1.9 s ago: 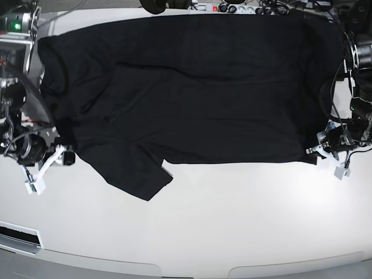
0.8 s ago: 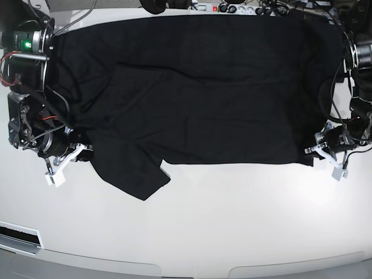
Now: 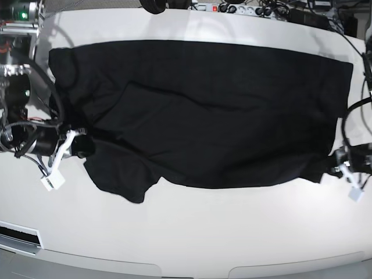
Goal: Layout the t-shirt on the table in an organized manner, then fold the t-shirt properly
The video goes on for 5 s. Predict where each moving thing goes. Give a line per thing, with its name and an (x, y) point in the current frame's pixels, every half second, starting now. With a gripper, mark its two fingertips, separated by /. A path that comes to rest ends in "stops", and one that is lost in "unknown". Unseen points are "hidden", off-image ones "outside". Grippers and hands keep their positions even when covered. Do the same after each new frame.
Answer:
black t-shirt: (192, 116) (195, 101) (196, 98) (197, 91) (193, 81) (195, 81) (195, 81) (195, 81) (191, 83) (194, 80) (196, 78)
robot's left gripper: (314, 165)/(314, 166) (336, 154)/(336, 155) (334, 147)/(334, 147) (333, 149)/(333, 150) (330, 105)/(329, 105) (335, 106)/(329, 110) (333, 113)/(327, 118) (332, 113)/(325, 118) (332, 112)/(325, 117) (332, 112)/(325, 118) (333, 115)/(326, 121)
robot's right gripper: (96, 153)/(96, 154) (91, 125)/(90, 126) (60, 147)/(59, 147) (64, 117)/(64, 118) (60, 101)/(59, 101) (63, 88)/(50, 97) (69, 129)/(56, 132) (86, 135)/(77, 131) (108, 124)/(103, 123) (116, 131)/(115, 131) (132, 59)/(131, 60)

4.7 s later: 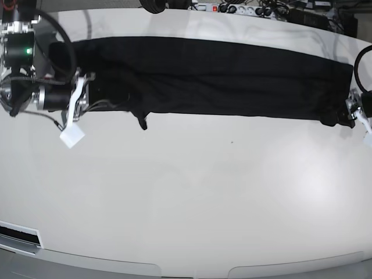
black t-shirt: (196, 78) (195, 78) (193, 76) (188, 73) (182, 71) (177, 69) (177, 70) (178, 73) (178, 73) (178, 73) (192, 76)
robot's left gripper: (333, 114)/(326, 120) (333, 117)/(327, 123) (338, 130)/(332, 137) (342, 141)/(337, 148) (363, 139)/(358, 147) (361, 134)/(357, 141) (357, 122)/(352, 129) (353, 91)/(347, 95) (353, 74)/(344, 78) (322, 77)/(314, 81) (299, 69)/(297, 69)
robot's right gripper: (125, 103)/(124, 104) (127, 47)/(126, 49) (111, 44)/(109, 46) (99, 44)/(98, 45) (67, 71)/(65, 73) (73, 52)/(58, 59) (81, 78)/(80, 79) (92, 71)/(91, 71) (89, 71)/(89, 71) (91, 74)/(90, 74) (91, 75)/(90, 75)

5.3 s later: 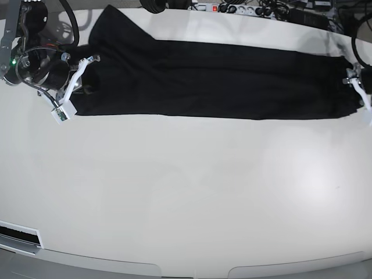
black t-shirt: (202, 77) (235, 85) (216, 83) (198, 81) (192, 80) (193, 81) (194, 81) (194, 82) (195, 83) (195, 83) (189, 85)
robot's left gripper: (325, 88)/(324, 88) (363, 100)/(362, 100) (332, 103)/(331, 103) (286, 106)/(286, 105) (259, 103)/(253, 99) (279, 99)/(279, 98) (291, 116)/(290, 116) (227, 114)/(220, 110) (255, 131)/(255, 131) (318, 137)/(317, 137) (316, 127)/(316, 127)
robot's right gripper: (97, 87)/(96, 88) (99, 94)/(95, 97) (103, 96)/(98, 99) (105, 96)/(100, 99) (105, 96)/(101, 99) (92, 112)/(77, 117) (72, 118)/(58, 120) (75, 115)/(61, 118) (80, 112)/(66, 115) (105, 75)/(92, 74) (120, 87)/(111, 83)

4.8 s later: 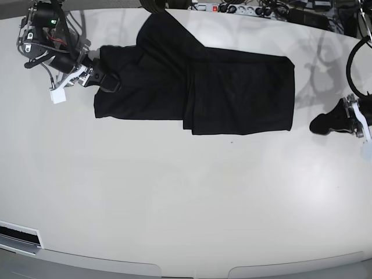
black t-shirt: (195, 83) (179, 87) (162, 92) (155, 92) (185, 75) (203, 65) (203, 64) (204, 64) (208, 82) (206, 100) (205, 103)
robot's left gripper: (318, 131)/(318, 131) (316, 127)/(316, 127) (319, 126)/(318, 126) (318, 126)/(318, 126) (319, 126)/(318, 126) (309, 122)/(309, 122) (229, 66)/(229, 66) (208, 22)/(208, 22) (233, 80)/(233, 80) (231, 157)/(231, 157) (254, 194)/(254, 194)
robot's right gripper: (117, 85)/(108, 81) (129, 83)/(128, 83) (73, 97)/(71, 99) (136, 105)/(133, 108) (249, 61)/(242, 72) (239, 107)/(238, 108) (193, 136)/(193, 137) (185, 127)/(184, 128) (171, 110)/(170, 110) (166, 66)/(166, 67) (173, 89)/(173, 89)

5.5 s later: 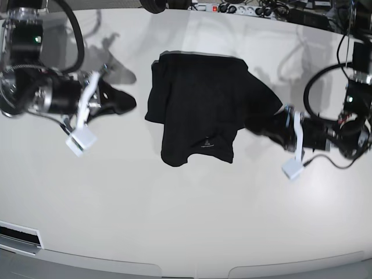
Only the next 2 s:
robot's left gripper: (256, 136)/(256, 136) (270, 58)/(270, 58) outside outside outside
robot's right gripper: (139, 114)/(138, 115) (96, 48)/(95, 48) outside outside outside

